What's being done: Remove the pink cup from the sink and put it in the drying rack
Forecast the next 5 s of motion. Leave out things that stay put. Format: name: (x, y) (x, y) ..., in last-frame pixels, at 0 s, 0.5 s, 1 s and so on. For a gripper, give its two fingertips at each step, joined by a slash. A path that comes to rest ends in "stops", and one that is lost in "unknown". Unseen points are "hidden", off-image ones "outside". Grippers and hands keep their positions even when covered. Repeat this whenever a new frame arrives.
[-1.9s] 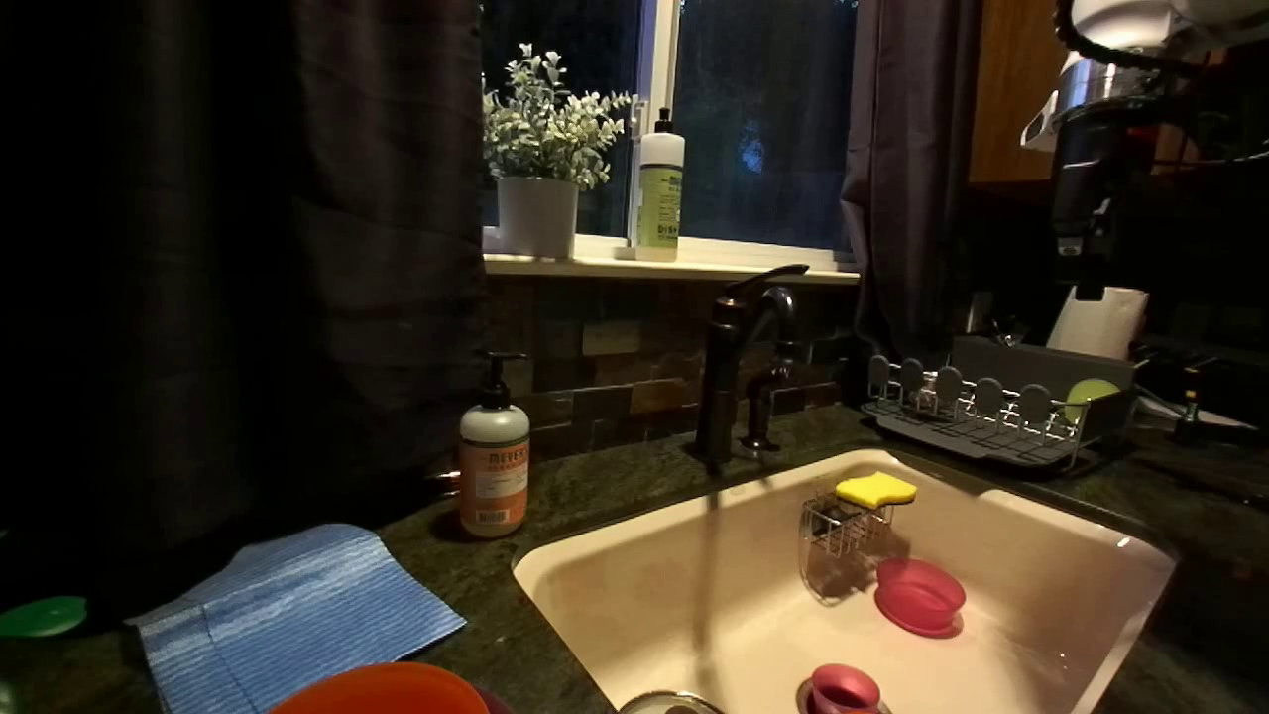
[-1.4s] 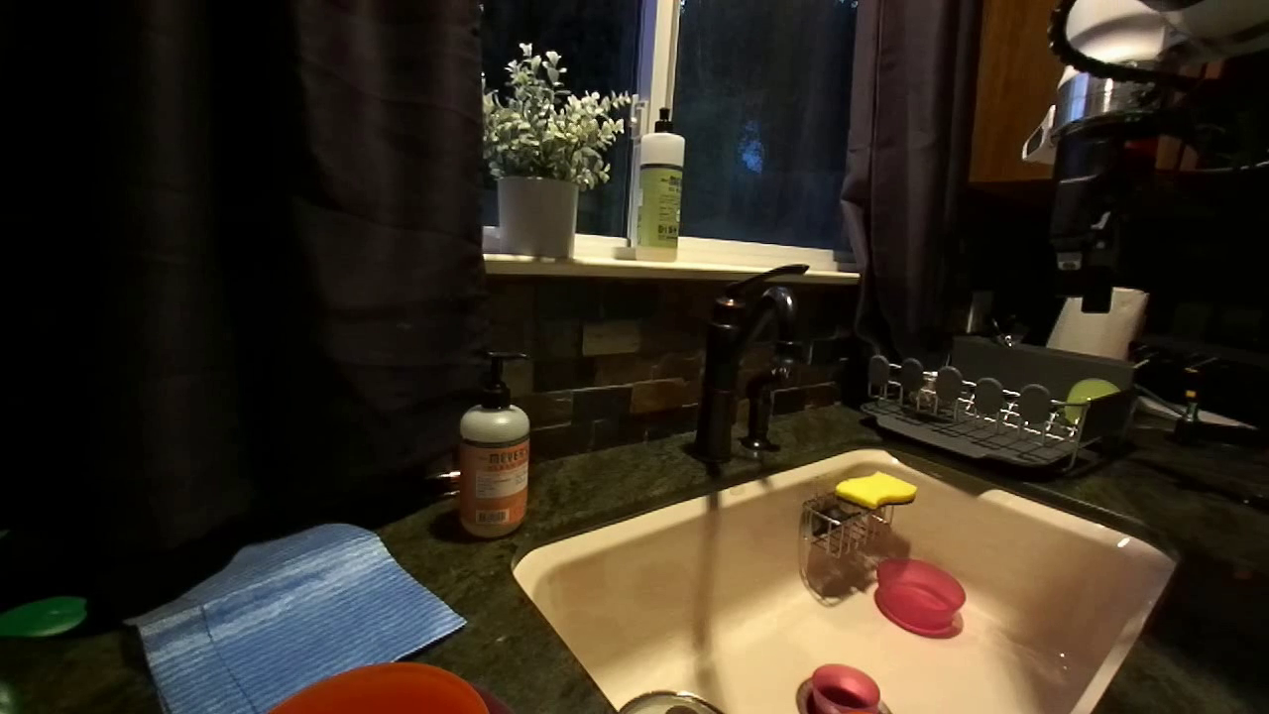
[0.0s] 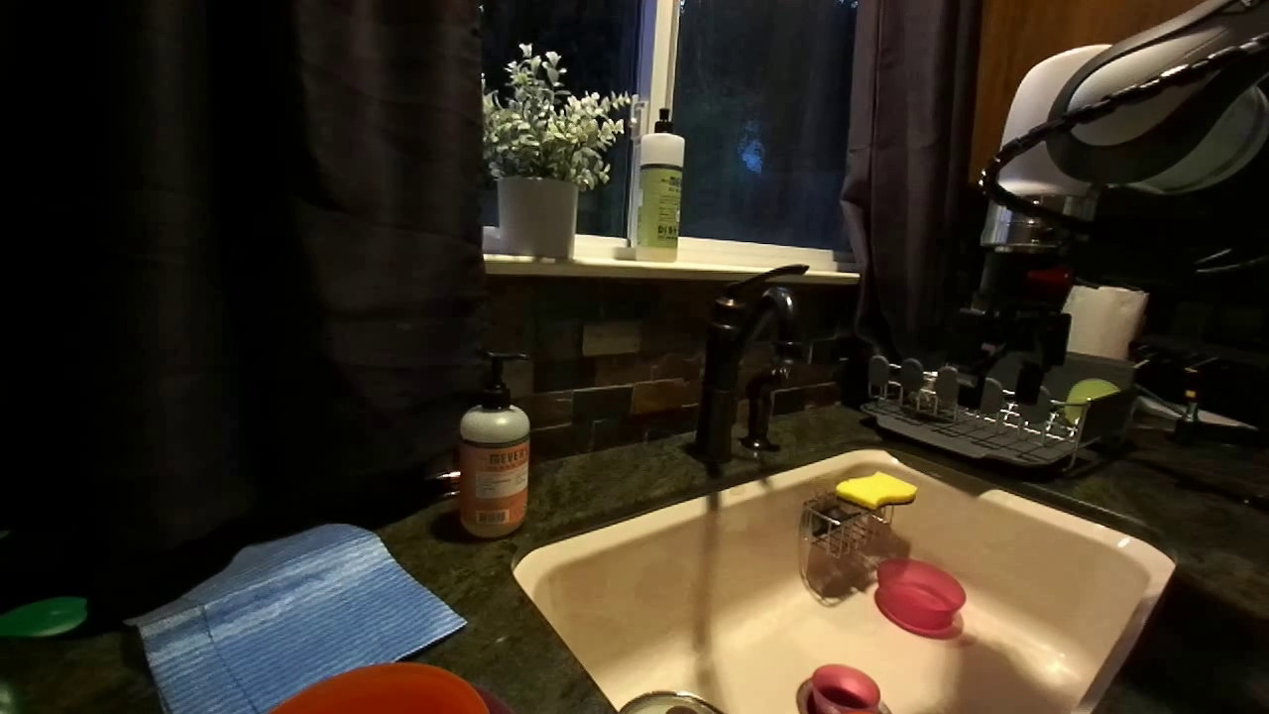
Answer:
gripper: (1023, 403)/(972, 408) (1022, 409)/(972, 416) (1007, 488)/(970, 507) (978, 552)/(957, 590) (985, 590)/(966, 631) (960, 579)/(934, 615) (939, 614)/(909, 645) (928, 639)/(894, 665) (896, 650)/(854, 669) (877, 659)/(833, 675) (867, 668)/(829, 682)

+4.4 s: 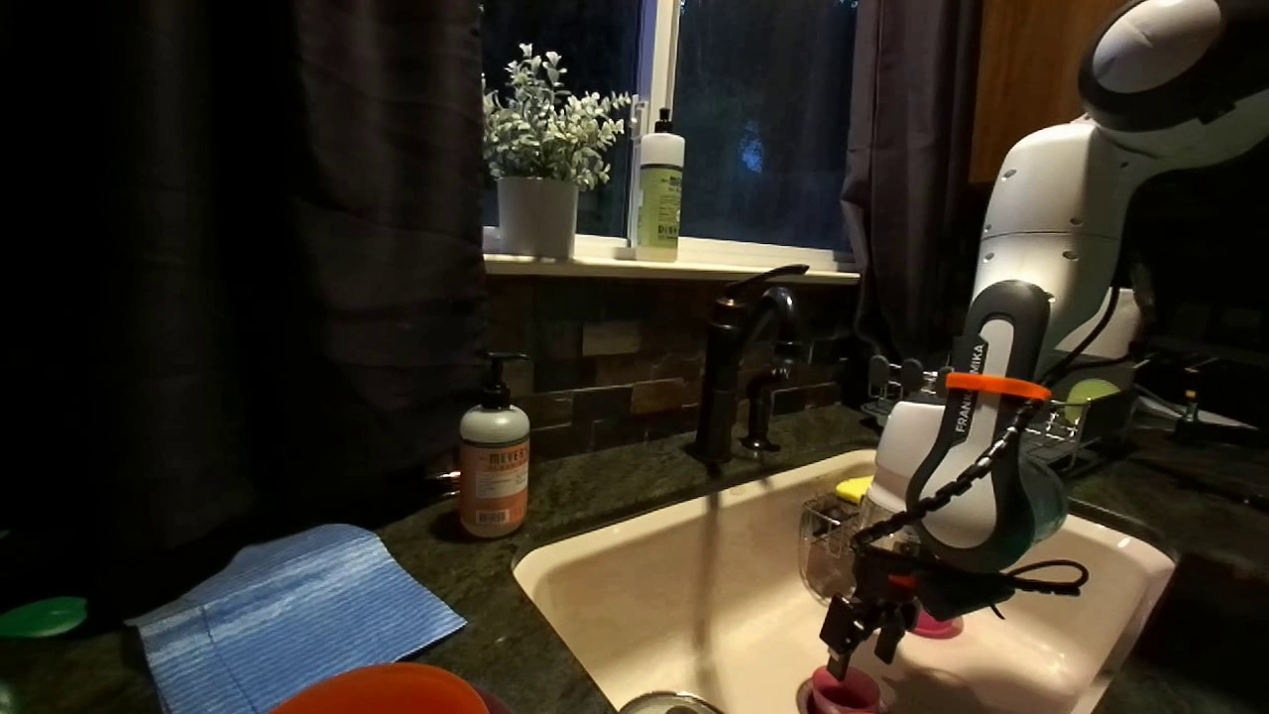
pink cup: (843, 698) (843, 698) (841, 698) (838, 693) (835, 689) (833, 684) (832, 681) (829, 671) (826, 627) (825, 609) (823, 561)
gripper: (879, 658)/(836, 675) (868, 666)/(828, 680) (858, 681)/(841, 687) (853, 685)/(850, 686) (852, 682)/(850, 683) (850, 663)/(847, 664) (850, 662)/(848, 663) (845, 648)/(842, 650) (840, 598)/(837, 600) (844, 584)/(841, 586) (844, 547)/(841, 548)

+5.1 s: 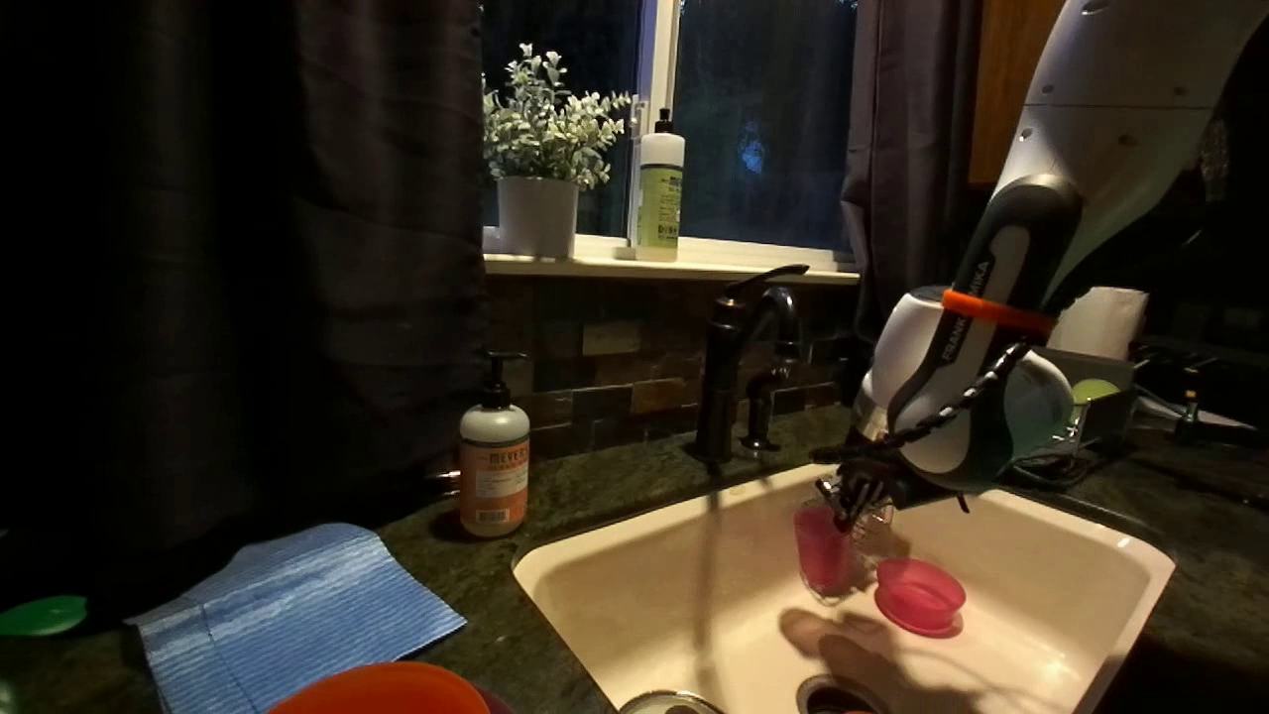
pink cup: (823, 545) (815, 502) (821, 449) (828, 403) (836, 381) (864, 346) (901, 316) (936, 305) (970, 303) (1003, 315) (1027, 342)
gripper: (843, 526)/(840, 527) (836, 487)/(833, 488) (853, 438)/(849, 438) (854, 396)/(850, 395) (858, 372)/(855, 372) (894, 343)/(891, 343) (928, 311)/(924, 311) (966, 298)/(963, 297) (1004, 291)/(1000, 291) (1039, 304)/(1034, 304) (1068, 327)/(1063, 327)

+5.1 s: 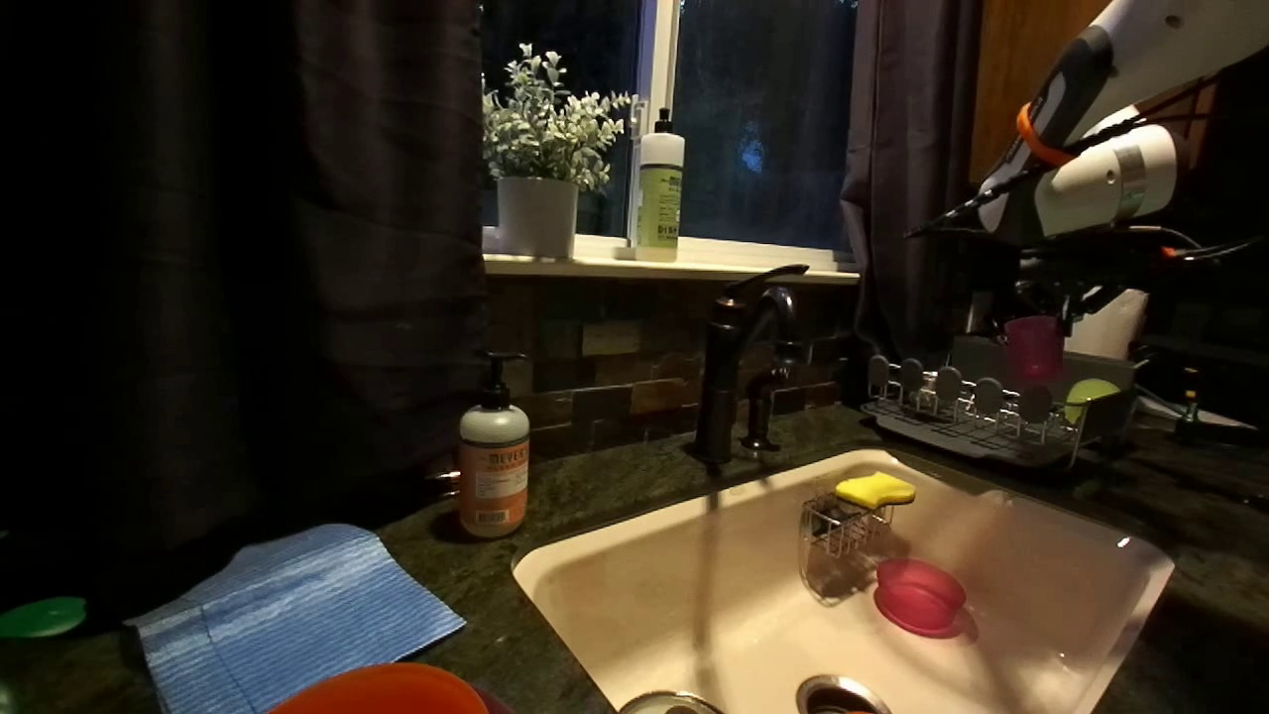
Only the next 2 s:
pink cup: (1033, 349) (1024, 375) (1047, 407) (1022, 412) (1009, 411)
gripper: (1068, 337)/(1064, 337) (1059, 364)/(1055, 364) (1067, 375)/(1041, 375) (1071, 344)/(1010, 342) (1055, 321)/(989, 320)

